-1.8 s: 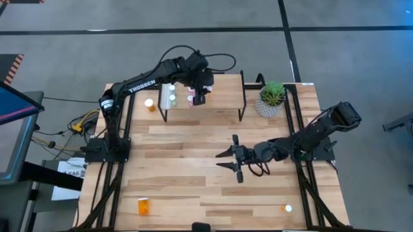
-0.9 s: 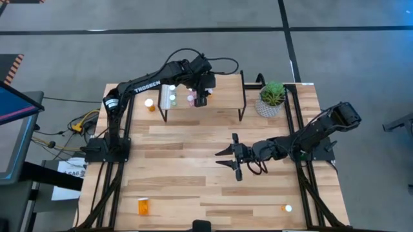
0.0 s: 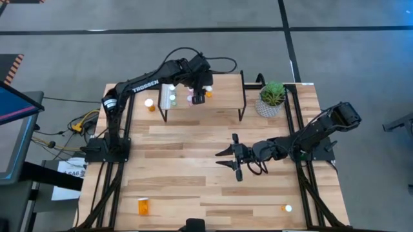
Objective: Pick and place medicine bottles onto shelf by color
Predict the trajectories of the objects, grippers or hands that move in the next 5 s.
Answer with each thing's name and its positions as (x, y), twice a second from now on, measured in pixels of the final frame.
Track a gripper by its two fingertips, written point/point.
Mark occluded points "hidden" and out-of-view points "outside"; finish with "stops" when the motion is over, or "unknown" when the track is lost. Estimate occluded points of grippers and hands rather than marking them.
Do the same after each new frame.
robot's left gripper: (205, 84)/(206, 91) (200, 79)/(201, 87) (190, 104)/(190, 114) (186, 127)/(186, 137) (187, 132)/(186, 142) stops
robot's right gripper: (215, 162)/(215, 155) (218, 162)/(217, 155) (233, 160)/(233, 153) (245, 170)/(245, 163) (270, 188)/(270, 183) (281, 208)/(283, 202) (290, 216)/(293, 205) (286, 216)/(289, 204) (291, 217)/(294, 206) (287, 211)/(291, 199) (286, 213)/(290, 202)

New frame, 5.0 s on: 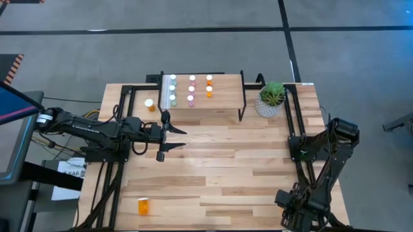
small orange medicine bottle: hidden hidden hidden hidden (224, 130) (217, 114) (210, 101) stops
robot's left gripper: (187, 134)/(186, 143) (187, 134)/(186, 143) (187, 134)/(186, 143) (184, 131)/(184, 140) (172, 123)/(173, 132) (170, 122)/(171, 131) (166, 118)/(167, 126) stops
robot's right gripper: (286, 213)/(290, 202) (288, 213)/(291, 204) (287, 211)/(289, 206) (272, 197)/(273, 191) (238, 155)/(239, 150) (216, 112)/(218, 107) (213, 102)/(214, 97) (212, 103)/(213, 98) (210, 102)/(211, 96) (211, 101)/(213, 94) (220, 99)/(223, 92)

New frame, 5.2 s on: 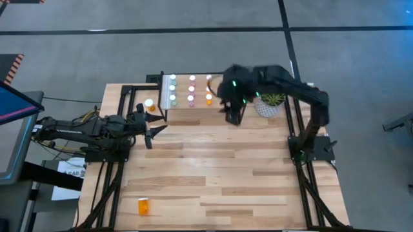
robot's left gripper: (165, 118)/(167, 125) (154, 107)/(158, 113) (145, 91)/(150, 96) (143, 92)/(147, 97) (143, 92)/(148, 96) (140, 99)/(144, 104) (145, 99)/(150, 106) (145, 97)/(151, 104) (144, 101)/(151, 107) stops
robot's right gripper: (220, 113)/(221, 105) (226, 153)/(226, 146) (226, 176)/(225, 169) stops

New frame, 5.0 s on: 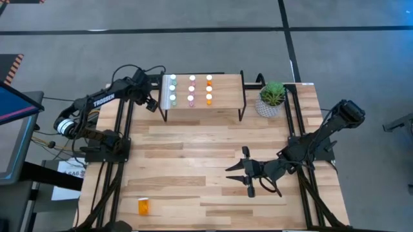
large orange medicine bottle: (150, 105) (150, 105) (150, 105) (149, 101) (144, 92) (152, 100) (166, 115) (179, 129) (186, 136) (191, 142) (190, 147)
robot's left gripper: (145, 100)/(153, 105) (147, 104)/(154, 109) (147, 102)/(153, 106) (144, 98)/(150, 102) (139, 88)/(145, 92) (149, 96)/(152, 102) (168, 114)/(168, 123) (179, 124)/(179, 133) (187, 133)/(186, 142) (191, 137)/(190, 146) (190, 141)/(188, 150)
robot's right gripper: (226, 178)/(226, 171) (226, 178)/(226, 171) (225, 176)/(225, 169) (225, 176)/(225, 169) (223, 170)/(223, 164) (216, 152)/(217, 145) (215, 145)/(216, 139) (215, 145)/(216, 139) (215, 145)/(216, 139) (209, 145)/(210, 139) (198, 150)/(200, 137)

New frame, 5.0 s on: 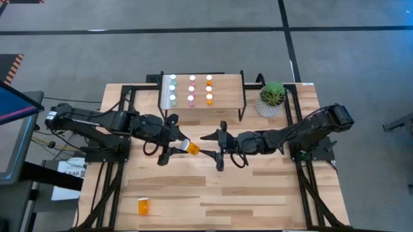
large orange medicine bottle: (190, 147) (190, 146) (190, 146) (189, 144) (188, 142) (187, 141) (192, 138) (195, 136) stops
robot's left gripper: (190, 141)/(188, 150) (190, 140)/(188, 150) (189, 141)/(188, 150) (189, 140)/(188, 150) (185, 130)/(185, 141) (184, 124)/(184, 140) (170, 118)/(168, 136) (182, 126)/(181, 143) (194, 125)/(194, 142) (194, 127)/(193, 144) (194, 123)/(193, 140)
robot's right gripper: (198, 150)/(200, 137) (190, 153)/(192, 141) (187, 154)/(188, 143) (187, 153)/(188, 144) (186, 149)/(187, 140) (186, 148)/(186, 139) (191, 147)/(191, 138) (193, 141)/(193, 132) (193, 143)/(193, 134) stops

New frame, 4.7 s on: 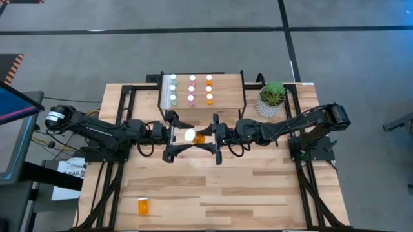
large orange medicine bottle: (195, 137) (195, 136) (195, 136) (194, 135) (194, 134) (195, 134) (195, 135) (195, 135) (196, 137) (196, 133) (195, 128)
robot's left gripper: (194, 127)/(193, 144) (194, 122)/(193, 139) (195, 123)/(193, 140) (195, 125)/(194, 140) (196, 126)/(194, 139) (195, 130)/(193, 139) (195, 128)/(193, 140) (199, 129)/(197, 140) (202, 132)/(201, 141) (199, 127)/(198, 136) (200, 128)/(199, 136)

